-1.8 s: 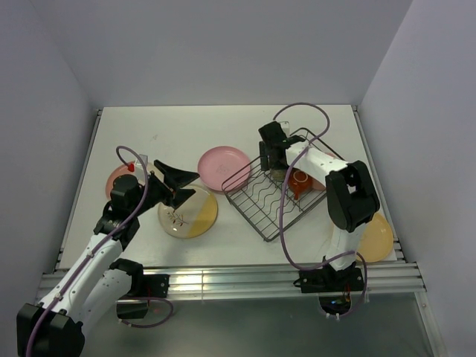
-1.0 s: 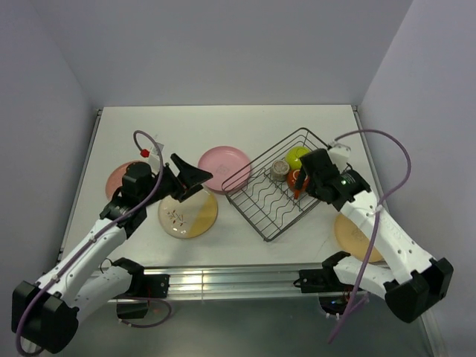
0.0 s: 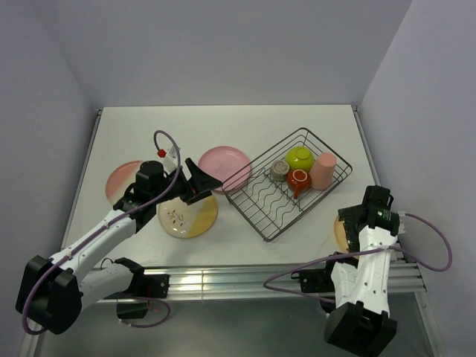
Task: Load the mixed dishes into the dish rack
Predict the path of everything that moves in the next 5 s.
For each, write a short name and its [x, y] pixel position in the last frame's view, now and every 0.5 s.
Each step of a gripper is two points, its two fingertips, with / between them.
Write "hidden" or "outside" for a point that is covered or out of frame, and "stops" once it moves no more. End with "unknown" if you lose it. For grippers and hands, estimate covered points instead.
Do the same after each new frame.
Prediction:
yellow plate: [364, 234] [364, 232] [364, 231] [362, 224] [354, 210] [364, 195] [351, 169] [282, 163] [247, 170] [240, 177] [235, 183]
robot's left gripper: [210, 192]/[221, 183] [210, 193]/[220, 184] [210, 194]/[221, 184] [211, 198]/[222, 187] [210, 199]/[222, 189] [211, 196]/[223, 186] [215, 187]/[226, 179] [220, 179]/[230, 177] [202, 179]/[218, 178] [211, 181]/[217, 181] [211, 184]/[213, 184]
robot's right gripper: [341, 221]/[348, 248] [341, 222]/[342, 248] [341, 231]/[338, 254] [345, 237]/[343, 250] [348, 235]/[348, 235] [367, 226]/[367, 226] [376, 195]/[376, 195] [309, 167]/[309, 167] [280, 167]/[280, 167] [267, 174]/[267, 174] [257, 178]/[281, 172]

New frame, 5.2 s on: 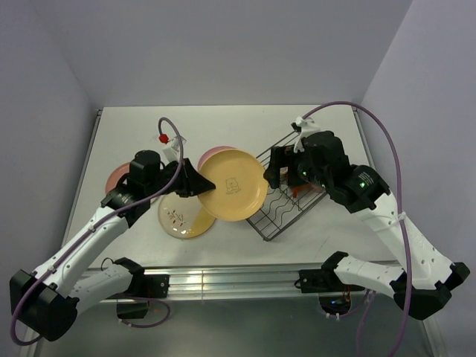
yellow plate: [233, 184] [230, 183] [229, 179] [236, 167] [243, 155] [248, 159] [256, 164] [261, 167] [263, 170] stops
robot's left gripper: [211, 185]/[213, 185] [209, 181]/[211, 181] [207, 178]/[209, 179] [218, 156]/[221, 157] [219, 155]/[223, 156] [221, 154]/[225, 156] [233, 162]/[236, 163] [240, 161]/[243, 163] [244, 168]/[247, 170] [244, 169]/[247, 171] [240, 170]/[251, 176]
robot's right gripper: [264, 173]/[291, 168] [266, 172]/[290, 164] [260, 172]/[277, 160] [291, 151]/[313, 151] [312, 161]/[336, 161] [314, 166]/[339, 165] [312, 168]/[337, 167] stops

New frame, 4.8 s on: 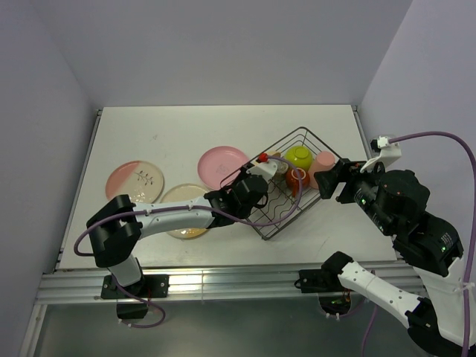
pink plate: [224, 169] [224, 169] [224, 169] [224, 169] [224, 169] [224, 169] [224, 168] [220, 157] [192, 114] [226, 155] [247, 179]
robot's left gripper: [244, 171]/[247, 173] [234, 169]/[254, 179] [226, 159]/[252, 169] [221, 146]/[248, 157] [177, 141]/[201, 134] [186, 167]/[204, 160] [193, 168]/[200, 165] [195, 164]/[195, 164] [158, 123]/[158, 123] [196, 154]/[196, 154] [215, 166]/[215, 166]
robot's right gripper: [314, 170]/[338, 169] [315, 171]/[339, 170] [313, 173]/[338, 172] [312, 174]/[336, 172] [310, 175]/[334, 174] [311, 176]/[335, 174] [310, 176]/[334, 174] [307, 176]/[331, 174] [291, 177]/[314, 173] [265, 169]/[283, 162] [271, 159]/[272, 159]

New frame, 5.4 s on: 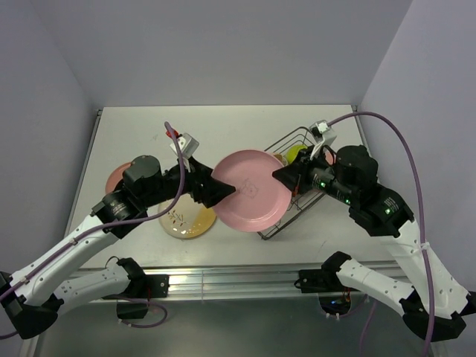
pink plate: [251, 190] [253, 193] [253, 187] [259, 185] [265, 178] [265, 176] [266, 177] [268, 180] [267, 179] stops
robot's left gripper: [221, 174]/[234, 186] [225, 180]/[226, 181] [227, 176]/[229, 177] [238, 177]/[240, 179] [248, 173]/[250, 175] [250, 172]/[252, 173] [253, 174]/[254, 175] [255, 177]/[257, 178] [257, 175]/[259, 177] [249, 168]/[265, 182] [245, 165]/[262, 178]
robot's right gripper: [273, 171]/[275, 170] [273, 171]/[295, 165] [317, 164]/[347, 168] [327, 165]/[357, 170] [327, 168]/[357, 173] [328, 169]/[358, 174] stops

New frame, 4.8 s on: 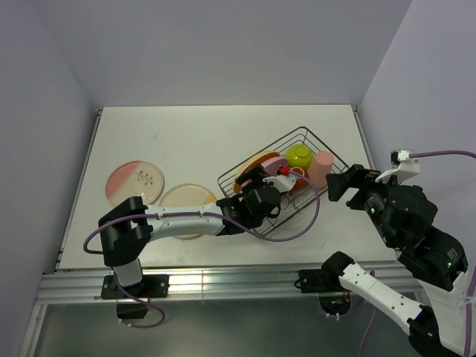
cream and yellow plate with sprig: [188, 211] [188, 211] [188, 211] [188, 211] [188, 211] [188, 211] [188, 211] [188, 210] [188, 210] [183, 212] [174, 212]
robot's left gripper: [248, 168]/[264, 181] [240, 163]/[259, 175] [149, 140]/[172, 132] [155, 172]/[172, 162] [173, 186]/[185, 172] [179, 194]/[186, 183] [180, 196]/[187, 184] [183, 190]/[189, 180] [183, 191]/[188, 182] [185, 186]/[185, 186] [181, 185]/[181, 185]
robot's right gripper: [327, 172]/[356, 176] [325, 172]/[355, 176] [324, 173]/[353, 176] [309, 176]/[337, 177] [297, 178]/[325, 177] [293, 177]/[321, 175] [289, 176]/[317, 173] [290, 176]/[317, 173] [290, 175]/[318, 171] [289, 175]/[316, 171] [263, 182]/[290, 173]

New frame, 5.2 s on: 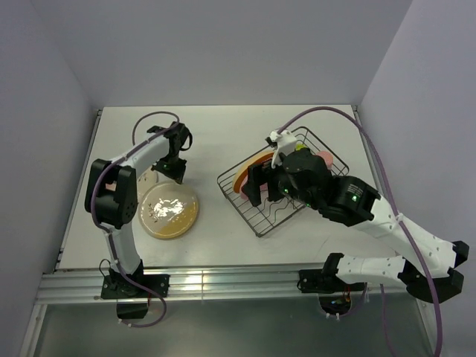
cream and yellow plate with sprig: [169, 210] [166, 210] [164, 211] [161, 212] [160, 212] [160, 211] [160, 211] [161, 210] [162, 209] [166, 213] [183, 218]
robot's left gripper: [179, 182]/[179, 182] [176, 181]/[176, 181] [174, 180]/[174, 180] [171, 183]/[171, 183] [170, 182]/[170, 182] [170, 182]/[170, 182] [169, 182]/[169, 182] [169, 183]/[169, 183] [167, 182]/[169, 179] [146, 163]/[161, 148] [151, 159]/[169, 153]
robot's right gripper: [242, 186]/[268, 174] [213, 191]/[237, 178] [193, 204]/[215, 189] [185, 210]/[205, 193] [185, 214]/[203, 196] [175, 206]/[193, 190] [170, 209]/[186, 196] [172, 206]/[176, 203] [173, 203]/[176, 202] [179, 207]/[181, 206] [195, 212]/[198, 210]

